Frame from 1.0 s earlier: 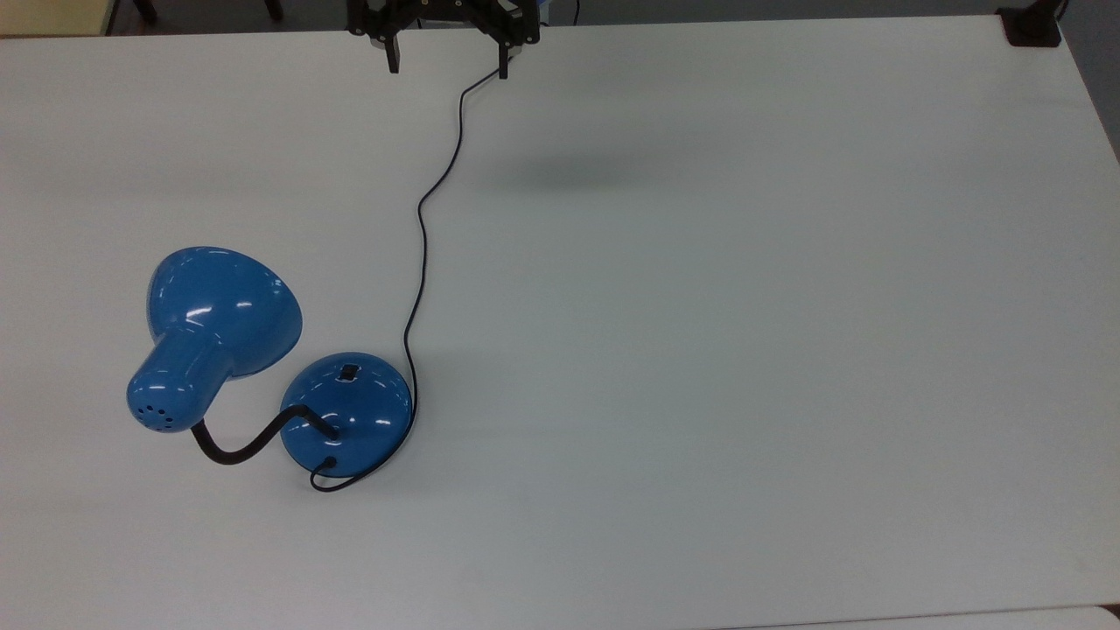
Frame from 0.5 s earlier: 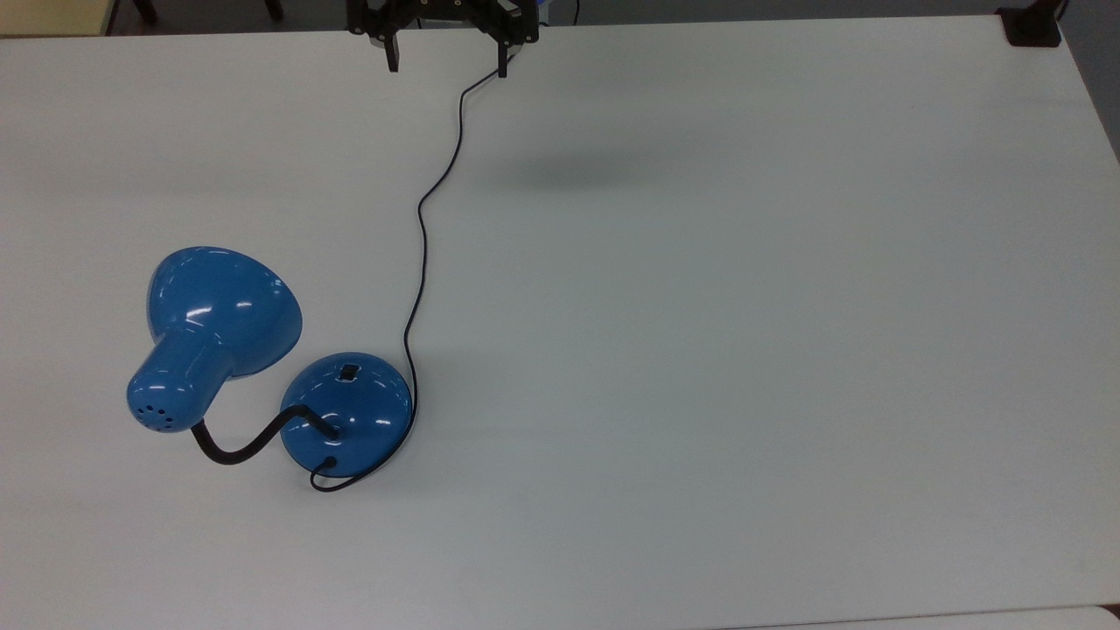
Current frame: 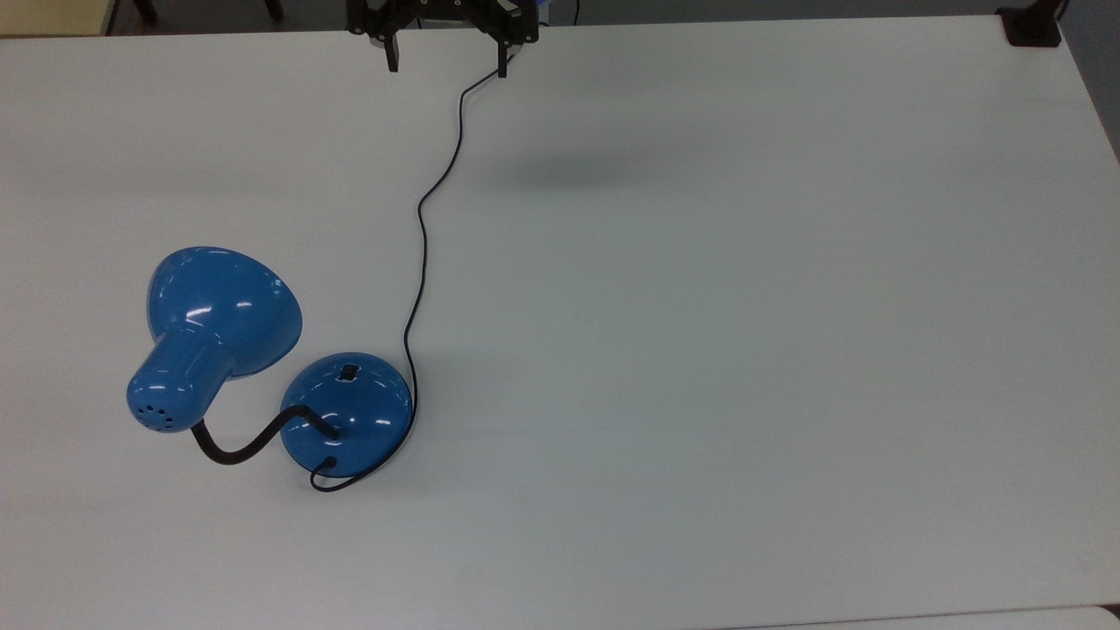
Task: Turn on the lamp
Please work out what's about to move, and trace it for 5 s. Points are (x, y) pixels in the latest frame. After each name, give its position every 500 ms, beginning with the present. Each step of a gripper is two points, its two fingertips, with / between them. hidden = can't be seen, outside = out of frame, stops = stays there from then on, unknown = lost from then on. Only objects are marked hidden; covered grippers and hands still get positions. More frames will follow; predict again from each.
gripper: (398, 64)/(496, 68) (403, 68)/(491, 71) (445, 78)/(451, 78) (445, 79)/(446, 79) (378, 128)/(379, 128) (332, 243)/(333, 243) (336, 299)/(337, 299) (344, 327)/(345, 327) (342, 351)/(343, 351) (340, 364)/(340, 364) (344, 368)/(345, 368)

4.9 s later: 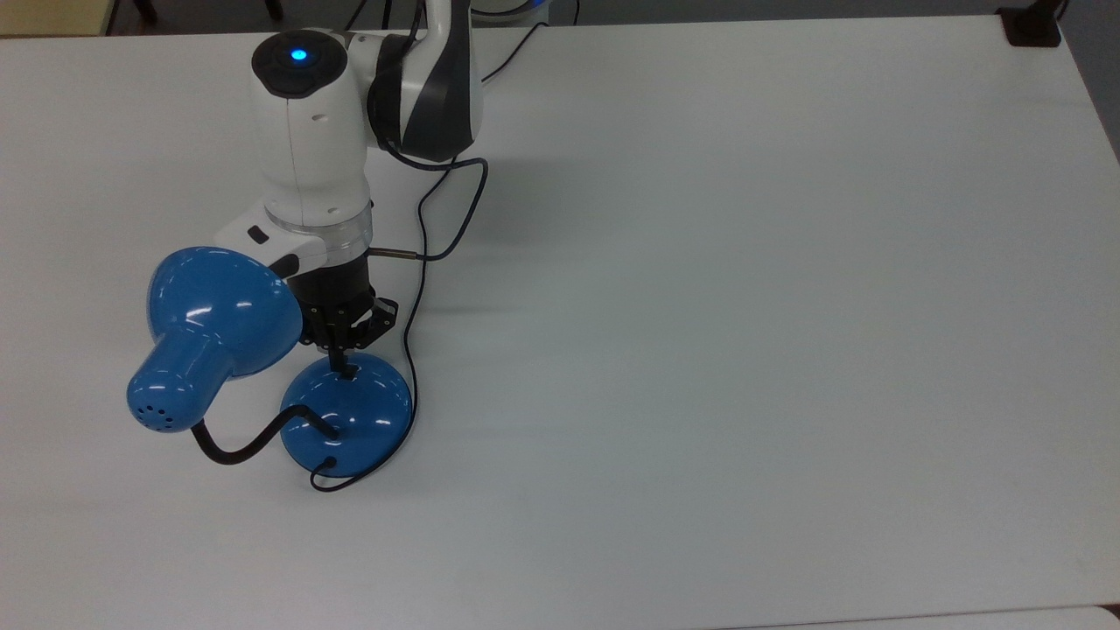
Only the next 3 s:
gripper: (343, 367)/(343, 367) (344, 373)/(344, 373) (343, 375)/(344, 375) (343, 379)/(344, 379) (340, 381)/(341, 381) (414, 299)/(415, 299) (464, 173)/(465, 173)

